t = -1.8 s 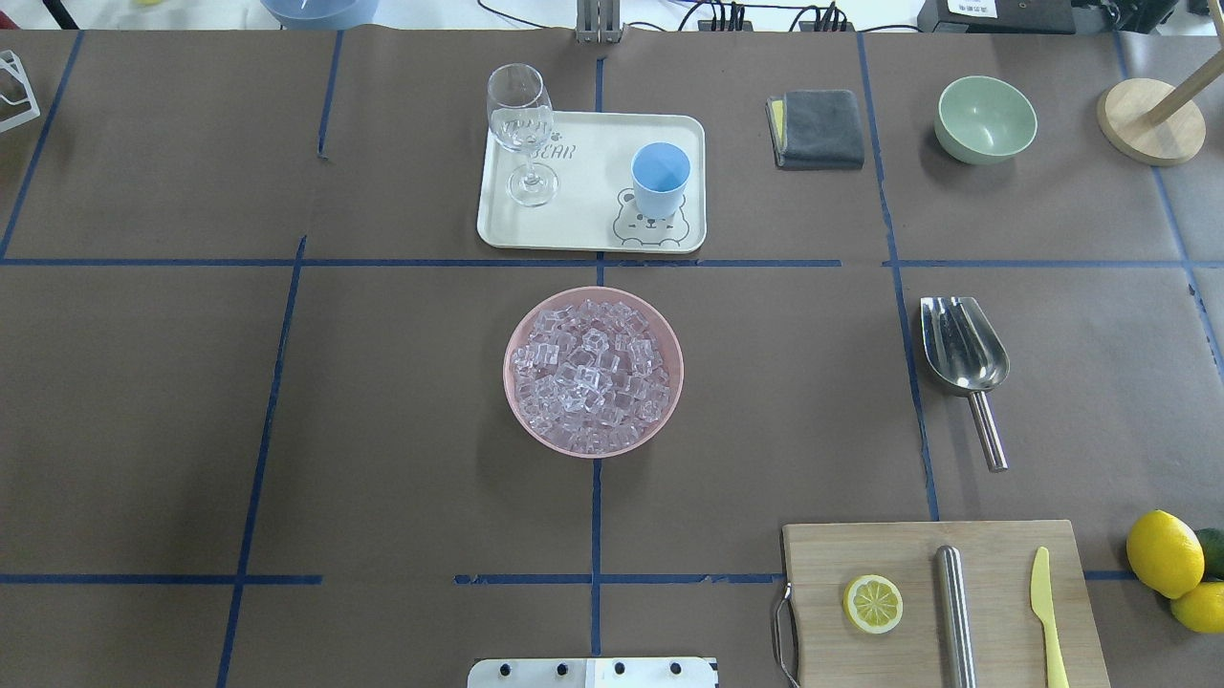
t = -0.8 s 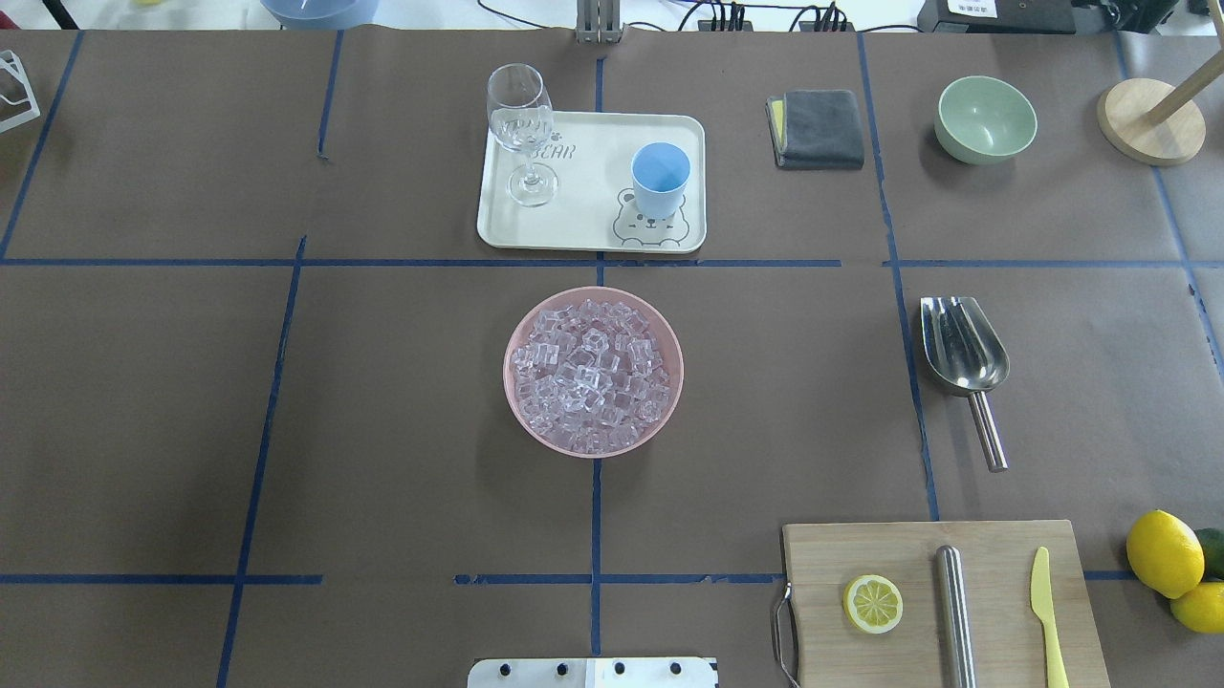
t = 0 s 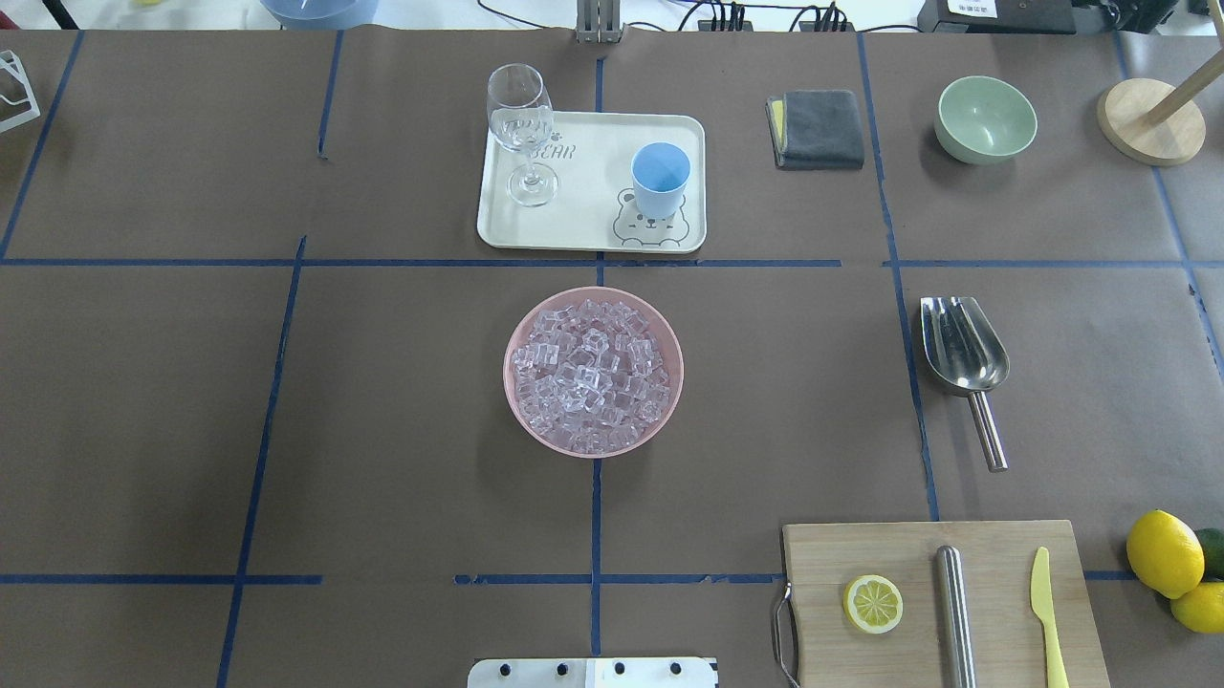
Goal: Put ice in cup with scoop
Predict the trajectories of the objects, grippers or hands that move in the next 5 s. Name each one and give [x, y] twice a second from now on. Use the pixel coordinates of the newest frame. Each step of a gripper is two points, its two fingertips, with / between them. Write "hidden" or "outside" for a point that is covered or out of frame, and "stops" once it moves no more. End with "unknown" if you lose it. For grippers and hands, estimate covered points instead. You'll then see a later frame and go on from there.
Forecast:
robot's left gripper: outside outside outside outside/[12, 203] [185, 170]/[197, 244] [359, 271]/[357, 344] [446, 343]/[437, 413] [490, 355]/[486, 424] [508, 353]/[507, 422] stops
robot's right gripper: outside outside outside outside outside outside outside outside outside outside [1120, 316]/[1187, 315]

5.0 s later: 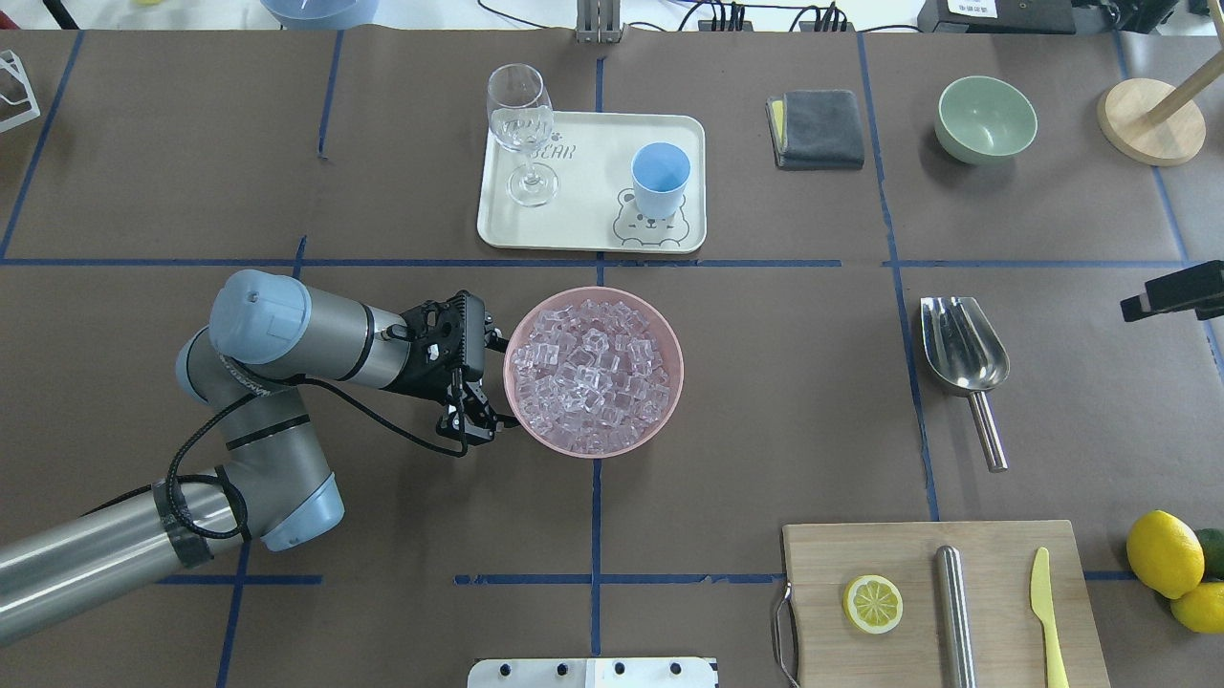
metal scoop: [968, 365] [968, 365] [968, 365] [968, 365] [965, 365] [954, 345] [883, 320] [792, 297] [747, 326] [715, 366] [675, 405]
robot's right gripper: [1121, 316]/[1188, 314] [1001, 403]/[1074, 404] [966, 444]/[1037, 443] [953, 448]/[1016, 446] [972, 449]/[989, 449] [974, 443]/[991, 441] [915, 399]/[933, 394] [862, 384]/[877, 371] [840, 397]/[852, 380] [808, 421]/[820, 403] [775, 459]/[787, 440]

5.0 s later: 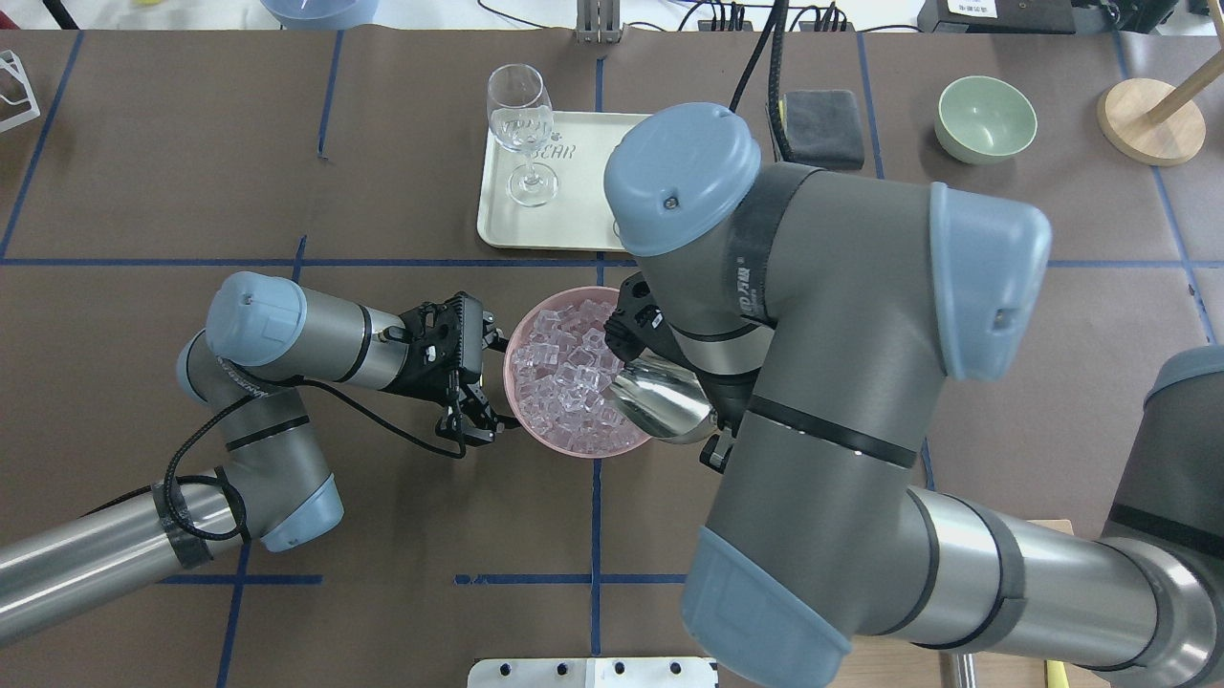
metal scoop: [675, 405] [660, 409] [646, 413] [630, 407] [615, 402] [624, 403] [637, 391] [650, 342] [688, 277] [676, 187] hidden
clear ice cube: hidden hidden hidden hidden [524, 562] [497, 627] stops
clear ice cube: hidden hidden hidden hidden [606, 638] [654, 631] stops
robot's right gripper: [776, 458]/[787, 440] [754, 465]/[766, 447] [752, 468]/[764, 450] [726, 459]/[737, 443] [707, 454]/[718, 438] [716, 456]/[726, 441] [729, 458]/[738, 442] [724, 427]/[736, 413] [739, 377]/[756, 368] [714, 293]/[734, 287] [688, 225]/[708, 220]

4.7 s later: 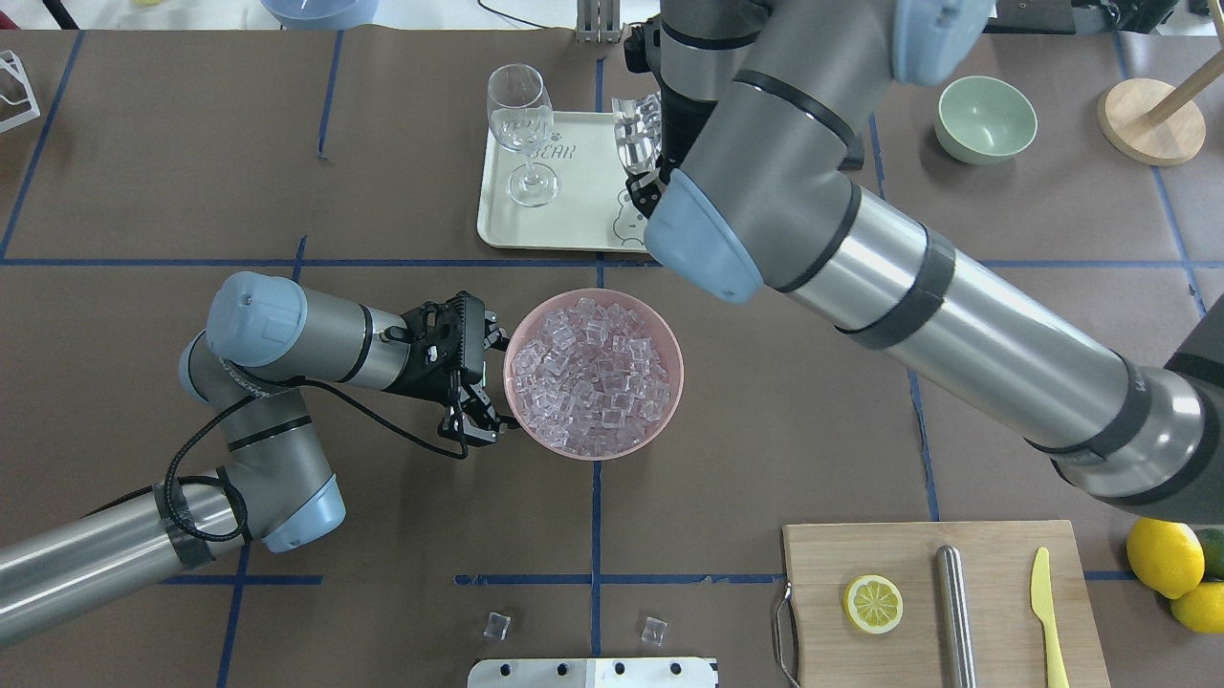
metal scoop: [669, 147] hidden hidden hidden hidden hidden hidden hidden hidden [872, 206] [923, 235]
robot's right gripper: [691, 256]/[711, 251] [699, 215]/[718, 209] [720, 212]/[738, 204] [758, 243]/[776, 233] [773, 280]/[790, 269] [784, 271]/[800, 257] [792, 256]/[807, 243] [792, 252]/[807, 239] [795, 240]/[811, 228] [882, 262]/[899, 251] [974, 334]/[994, 327]

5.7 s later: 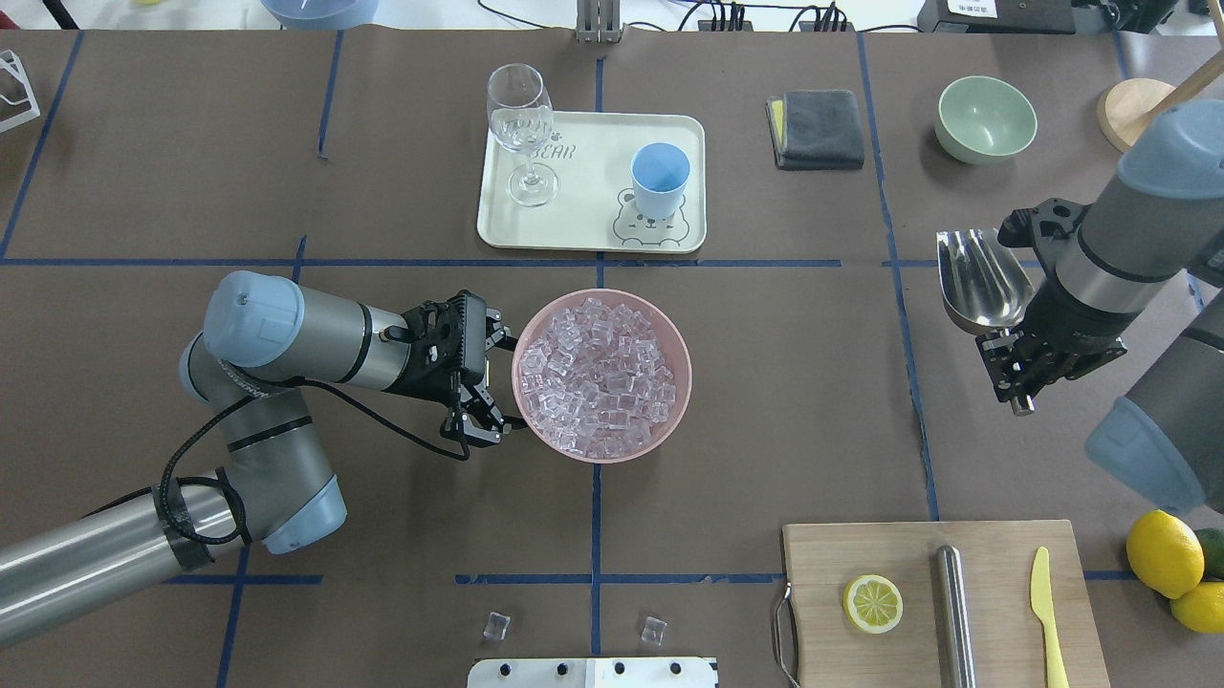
metal scoop: [989, 302] [972, 329] [956, 356] [940, 383] stops
robot's left gripper: [525, 350]/[524, 421] [524, 353]/[523, 424] [522, 354]/[521, 425] [521, 354]/[520, 425] [521, 354]/[520, 425] [499, 332]/[500, 402] [384, 238]/[394, 305] [232, 132]/[258, 200] [33, 111]/[78, 171] outside outside
robot's right gripper: [999, 396]/[1018, 394] [991, 444]/[1010, 444] [961, 472]/[979, 472] [946, 474]/[964, 474] [912, 455]/[977, 454] [943, 348]/[1019, 342] [1047, 279]/[1123, 262] [1192, 241]/outside outside outside outside

